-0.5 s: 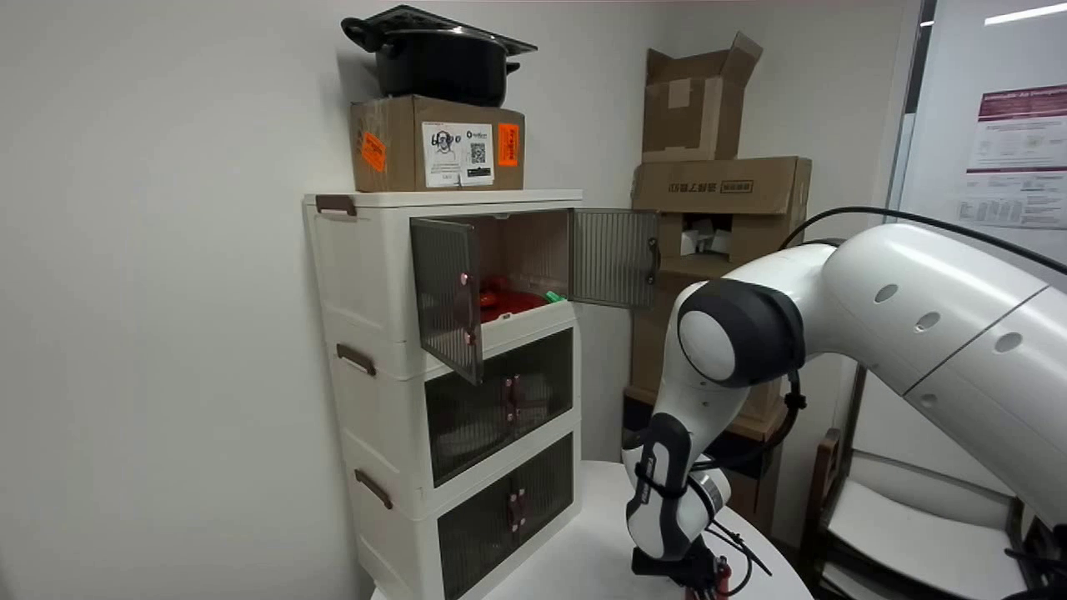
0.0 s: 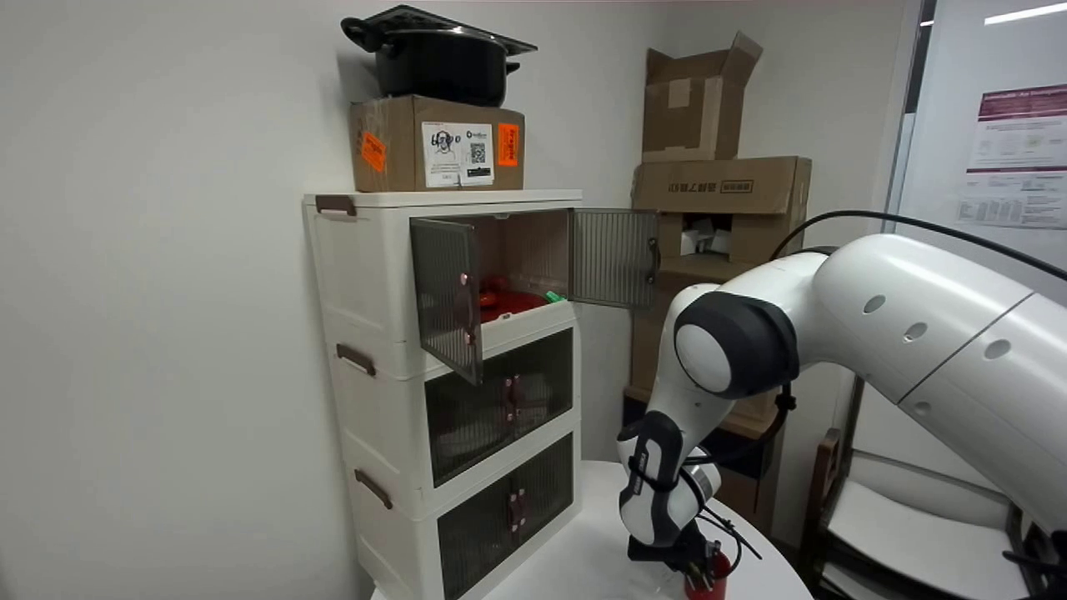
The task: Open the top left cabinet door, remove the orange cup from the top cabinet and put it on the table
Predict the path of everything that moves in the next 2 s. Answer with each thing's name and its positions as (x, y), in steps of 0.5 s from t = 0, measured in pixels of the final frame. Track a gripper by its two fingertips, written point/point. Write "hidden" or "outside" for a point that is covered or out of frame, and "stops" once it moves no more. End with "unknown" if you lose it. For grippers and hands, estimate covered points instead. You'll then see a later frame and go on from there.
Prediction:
gripper: (710, 585)/(697, 585) (681, 527)/(646, 527) (629, 462)/(586, 465) (616, 447)/(571, 458) (651, 441)/(606, 457)

